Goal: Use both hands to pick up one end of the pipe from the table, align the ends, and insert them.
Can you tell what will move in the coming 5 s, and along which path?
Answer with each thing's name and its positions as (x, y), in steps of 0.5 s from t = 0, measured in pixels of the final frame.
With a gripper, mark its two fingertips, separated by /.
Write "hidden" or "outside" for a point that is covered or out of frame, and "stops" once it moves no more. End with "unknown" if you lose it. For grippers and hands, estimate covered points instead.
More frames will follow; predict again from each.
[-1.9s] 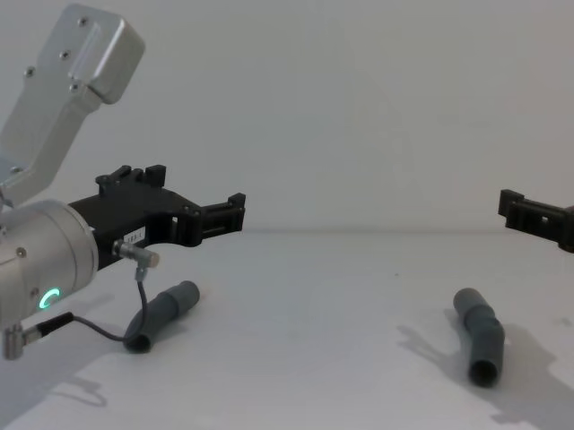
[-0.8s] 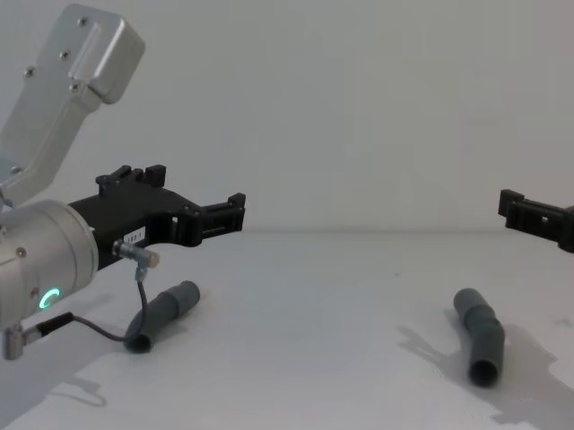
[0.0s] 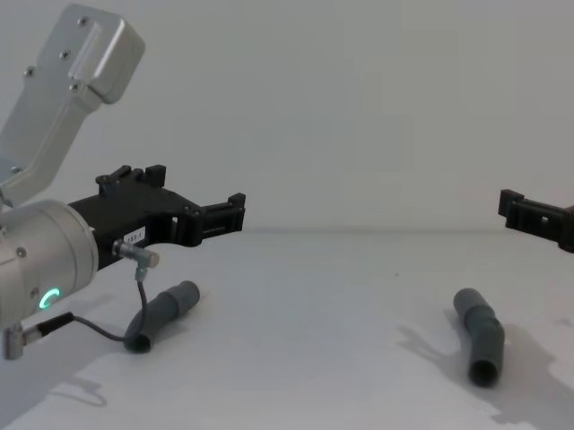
robot's left gripper: (167, 170)/(242, 200) (167, 170)/(242, 200) (166, 174)/(241, 203) (147, 211)/(223, 237) (119, 246)/(195, 269) (113, 265)/(187, 285) (120, 274)/(193, 292) (123, 266)/(196, 285) (125, 271)/(199, 286) (114, 270)/(190, 285) (119, 269)/(192, 283)

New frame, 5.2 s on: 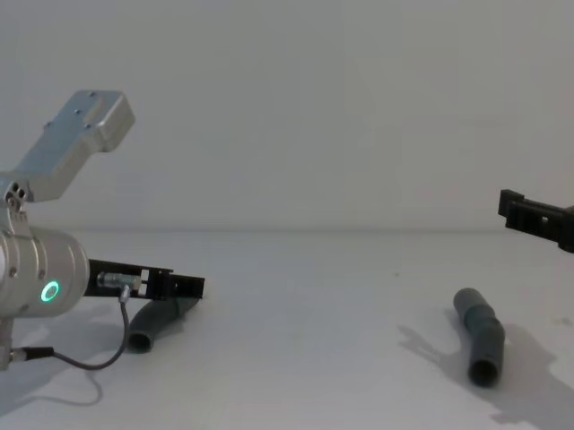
robot's left gripper: (126, 273)/(197, 285) (128, 278)/(199, 290) (131, 280)/(200, 296) (137, 294)/(207, 308) (150, 301)/(200, 311) (163, 304)/(186, 309) stops
robot's right gripper: (499, 197)/outside (499, 197)/outside (499, 197)/outside (499, 197)/outside (499, 197)/outside (499, 197)/outside (499, 197)/outside (482, 226)/(563, 211) (470, 285)/(551, 268) (465, 312)/(548, 294) (441, 292)/(524, 276)

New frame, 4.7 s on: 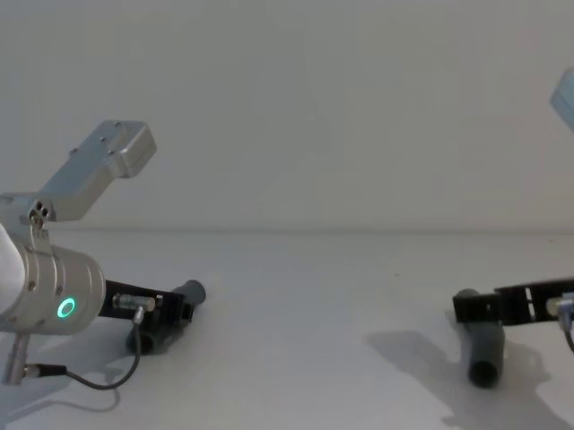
gray corrugated pipe with white connector: (170, 312) (170, 312) (170, 312) (170, 312) (170, 312) (170, 312) (170, 312) (170, 312) (172, 305) (187, 266) (200, 222)
gray corrugated pipe: (483, 334) (483, 334) (483, 334) (483, 334) (488, 336) (491, 337) (491, 333) (489, 307) (481, 258) (462, 214) (445, 181)
robot's left gripper: (163, 305)/(187, 310) (163, 305)/(187, 310) (163, 305)/(187, 310) (163, 305)/(187, 310) (163, 305)/(187, 310) (163, 305)/(187, 310) (163, 305)/(187, 310) (163, 305)/(187, 310) (166, 302)/(189, 308) (183, 252)/(204, 261) (203, 210)/(222, 222)
robot's right gripper: (453, 302)/(536, 285) (442, 297)/(526, 281) (450, 316)/(535, 298) (450, 332)/(536, 318) (464, 339)/(524, 330) (483, 339)/(507, 335) (485, 339)/(507, 336) (483, 308)/(505, 305) (476, 262)/(496, 257) (464, 222)/(481, 215) (455, 193)/(469, 182)

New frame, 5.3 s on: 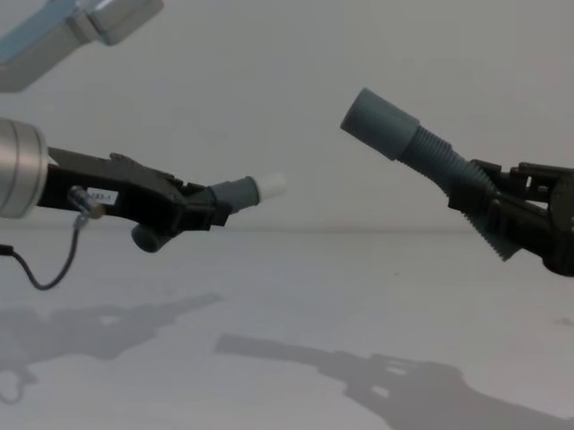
gray corrugated pipe with white connector: (206, 205) (189, 198) (177, 190) (186, 175) (196, 161) (201, 155) (204, 156) (216, 159) (226, 161) (232, 157) (238, 152)
gray corrugated pipe: (437, 167) (428, 164) (421, 164) (421, 180) (421, 195) (423, 203) stops
robot's left gripper: (210, 196)/(227, 210) (189, 191)/(204, 208) (185, 175)/(198, 192) (203, 145)/(213, 163) (209, 145)/(217, 163) (212, 146)/(219, 165) (214, 146)/(221, 165) (226, 151)/(231, 170) (238, 154)/(241, 173) (241, 149)/(244, 168) (249, 143)/(250, 161)
robot's right gripper: (451, 187)/(463, 173) (446, 177)/(457, 163) (433, 184)/(444, 170) (425, 203)/(436, 188) (431, 216)/(443, 203) (434, 224)/(446, 211) stops

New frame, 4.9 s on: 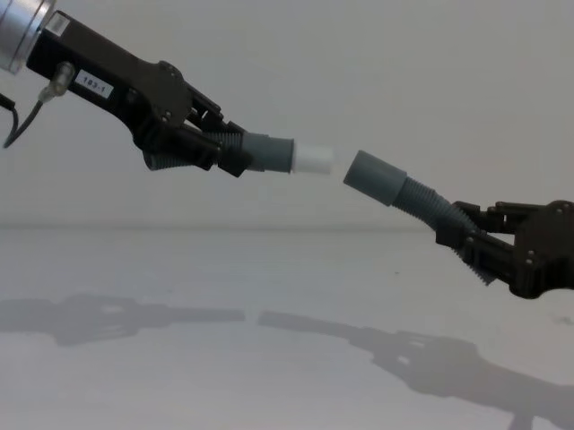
gray corrugated pipe with white connector: (238, 152) (242, 150) (247, 148) (252, 147) (257, 149) (261, 151) (265, 152) (270, 152) (270, 153) (274, 153) (278, 151)
robot's left gripper: (248, 145)/(249, 163) (252, 142)/(252, 160) (258, 142)/(257, 160) (263, 140)/(262, 158) (267, 141)/(265, 159) (271, 145)/(268, 163) (278, 147)/(276, 165) (279, 146)/(275, 163) (278, 148)/(273, 165) (283, 148)/(278, 165) (289, 146)/(284, 163)
robot's right gripper: (437, 226)/(448, 213) (437, 226)/(448, 213) (437, 226)/(448, 213) (437, 226)/(448, 213) (437, 226)/(448, 213) (437, 226)/(448, 213) (437, 226)/(448, 213) (437, 226)/(448, 213) (437, 226)/(448, 213) (435, 220)/(446, 208) (428, 212)/(439, 199)

